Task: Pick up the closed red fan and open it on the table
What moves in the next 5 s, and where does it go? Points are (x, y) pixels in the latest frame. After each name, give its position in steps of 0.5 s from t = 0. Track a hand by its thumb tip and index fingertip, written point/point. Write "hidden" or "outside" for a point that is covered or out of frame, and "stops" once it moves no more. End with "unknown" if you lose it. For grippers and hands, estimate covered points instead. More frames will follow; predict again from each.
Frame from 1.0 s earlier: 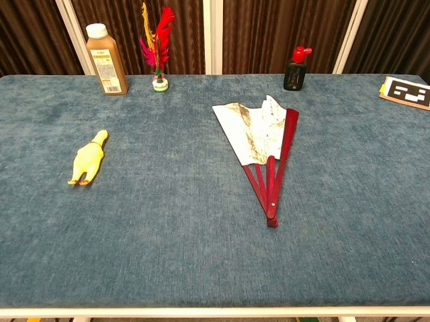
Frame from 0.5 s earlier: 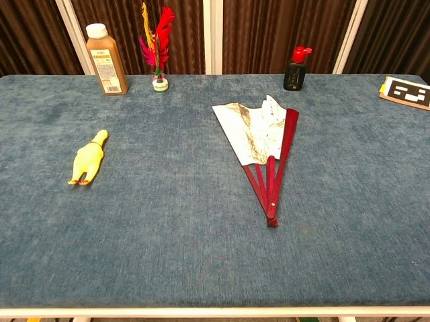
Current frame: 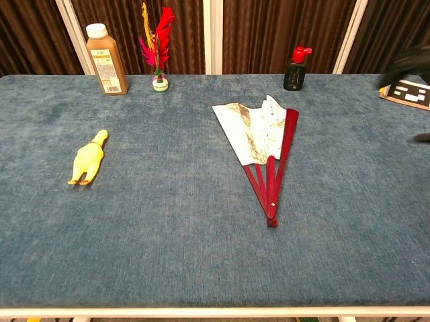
red and white folding fan: (259, 148) (259, 148) (258, 147) (254, 144) (245, 127) (257, 72) (244, 25) (220, 30) (184, 42) (176, 45) (173, 44)
left robot hand: outside outside outside outside outside outside (37, 49)/(38, 14) (134, 74)/(137, 25) (185, 79)/(168, 52) (192, 90)/(169, 61) (189, 76)/(171, 68)
right robot hand: (413, 139)/(378, 87) (310, 156)/(288, 125) (291, 156)/(275, 131) (281, 152)/(271, 140) (269, 124)/(260, 115) (266, 64)/(261, 54) (263, 10)/(257, 0) (233, 5)/(230, 2) (207, 23)/(216, 12) (197, 27)/(207, 15) (193, 28)/(204, 17)

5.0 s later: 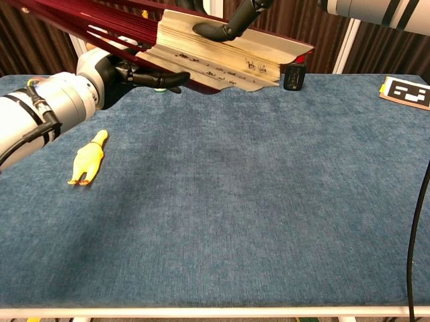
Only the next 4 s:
red and white folding fan: (173, 44) (188, 46) (215, 60) (227, 63) (242, 83) (254, 107) (259, 125) (253, 142) (253, 142)
left robot hand: (189, 76)/(171, 68) (169, 80)/(149, 72) (105, 77)/(91, 59) (85, 79)/(76, 66) (99, 98)/(93, 87) (116, 116)/(115, 89) (122, 126)/(135, 53) (112, 119)/(124, 44) outside
right robot hand: (193, 28)/(204, 17) (206, 27)/(216, 15) (266, 38)/(278, 24) (302, 47)/(295, 33) (320, 77)/(305, 65) (335, 110)/(308, 83) (363, 142)/(300, 77) (385, 140)/(327, 74) outside

